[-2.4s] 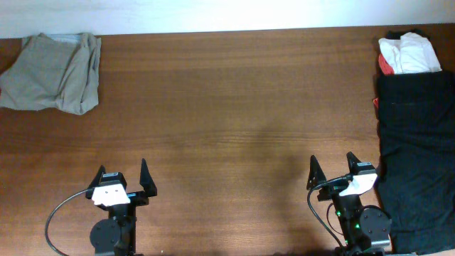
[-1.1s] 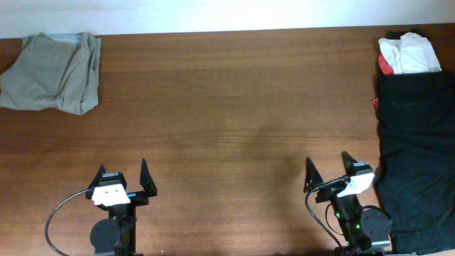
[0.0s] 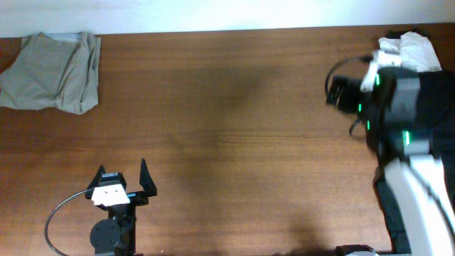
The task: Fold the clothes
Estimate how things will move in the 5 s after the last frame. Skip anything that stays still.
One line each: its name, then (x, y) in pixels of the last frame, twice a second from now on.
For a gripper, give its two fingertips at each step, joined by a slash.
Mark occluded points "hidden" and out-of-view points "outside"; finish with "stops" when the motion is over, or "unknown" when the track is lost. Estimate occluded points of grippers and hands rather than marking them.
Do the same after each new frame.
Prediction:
black shorts: (422, 161) (422, 161) (422, 161) (422, 161) (426, 158) (410, 153) (315, 144) (259, 139) stops
robot's right gripper: (335, 77)/(375, 83) (367, 82)/(399, 87) (366, 82)/(395, 87) (380, 87)/(393, 90) (386, 92)/(387, 92) (378, 69)/(378, 69) (202, 103)/(202, 103) (175, 126)/(176, 126) (223, 105)/(251, 105) (324, 101)/(349, 110) (320, 111)/(336, 116)

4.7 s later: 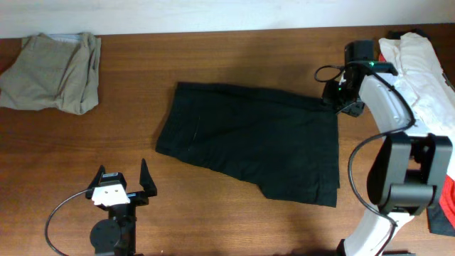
black shorts: (259, 139) (259, 139) (259, 137) (263, 129) (267, 123) stops
robot's left gripper: (104, 167)/(142, 160) (104, 167)/(142, 160) (104, 167)/(142, 160) (104, 167)/(142, 160) (104, 167)/(142, 160) (104, 167)/(142, 160) (131, 159)/(168, 166) (156, 127)/(186, 131) (171, 120)/(204, 127) (199, 121)/(199, 121) (202, 133)/(202, 133)
robot's right gripper: (324, 103)/(342, 110) (321, 112)/(332, 116) (327, 109)/(328, 109) (331, 90)/(332, 90) (323, 79)/(349, 88) (308, 92)/(338, 107) (284, 100)/(316, 108) (285, 99)/(316, 107) (286, 98)/(318, 107) (301, 113)/(301, 113) (316, 132)/(317, 132)

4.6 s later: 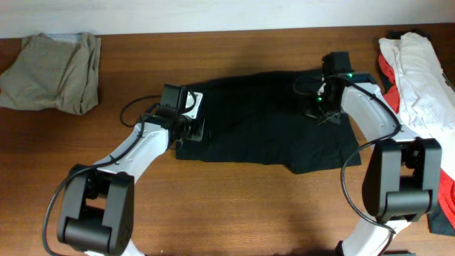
black shorts: (269, 122) (266, 121) (266, 123) (267, 124) (274, 125) (227, 129) (231, 130) (244, 131) (250, 130) (255, 129) (255, 128)
robot's left gripper: (202, 126)/(202, 126) (198, 132)/(198, 132) (155, 122)/(155, 122) (168, 128)/(194, 123) (199, 133)/(199, 133) (146, 136)/(146, 136) (173, 97)/(173, 97) (221, 105)/(221, 105) (246, 111)/(249, 111) (267, 97)/(286, 104) (189, 107)/(208, 103)
robot's right gripper: (310, 115)/(310, 115) (320, 136)/(320, 136) (338, 150)/(338, 150) (329, 126)/(356, 147) (326, 122)/(353, 143) (326, 121)/(353, 142) (302, 121)/(325, 134) (294, 124)/(317, 137) (297, 123)/(320, 137) (314, 125)/(336, 142) (275, 109)/(280, 111)

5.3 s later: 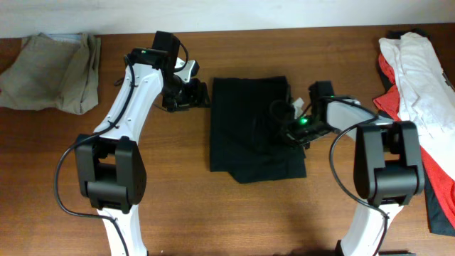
black shorts: (257, 129) (271, 136) (273, 137) (275, 138) (278, 141) (279, 142) (279, 142) (235, 121) (174, 93) (122, 71) (89, 63)
robot's left gripper: (191, 107)/(211, 104) (189, 107)/(210, 104) (190, 107)/(211, 104) (190, 109)/(212, 106) (188, 110)/(214, 106) (207, 143)/(234, 142) (213, 146)/(240, 146) (243, 140)/(259, 142) (197, 115)/(197, 115) (85, 53)/(85, 53) (48, 46)/(48, 46)
robot's right gripper: (272, 141)/(272, 141) (307, 86)/(308, 87) (320, 106)/(320, 106) (305, 158)/(306, 158) (321, 160)/(331, 165) (350, 104)/(378, 125) (356, 104)/(383, 127) stops

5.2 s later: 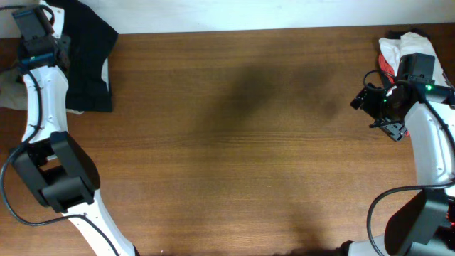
black shorts: (73, 59) (70, 62) (66, 66) (63, 69) stops
robot's left gripper: (42, 39)/(42, 39) (12, 56)/(42, 59) (48, 42)/(88, 37) (113, 46)/(150, 47) (113, 46)/(150, 47) (113, 46)/(150, 47) (113, 46)/(150, 47) (113, 46)/(150, 47) (113, 46)/(150, 47) (124, 56)/(165, 61) (106, 144)/(152, 147)
robot's right gripper: (356, 104)/(383, 127) (356, 104)/(383, 127) (362, 102)/(391, 124) (330, 96)/(348, 123) (351, 129)/(381, 149) (351, 156)/(389, 160) (330, 147)/(362, 148) (323, 153)/(356, 155) stops

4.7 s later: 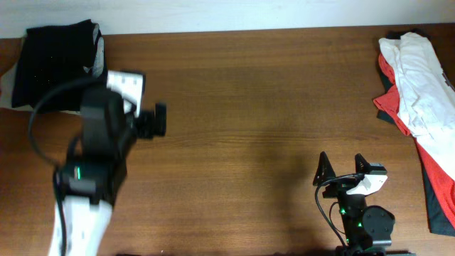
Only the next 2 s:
robot's left gripper: (117, 96)/(160, 100) (107, 152)/(150, 153) (107, 165)/(146, 162) stops

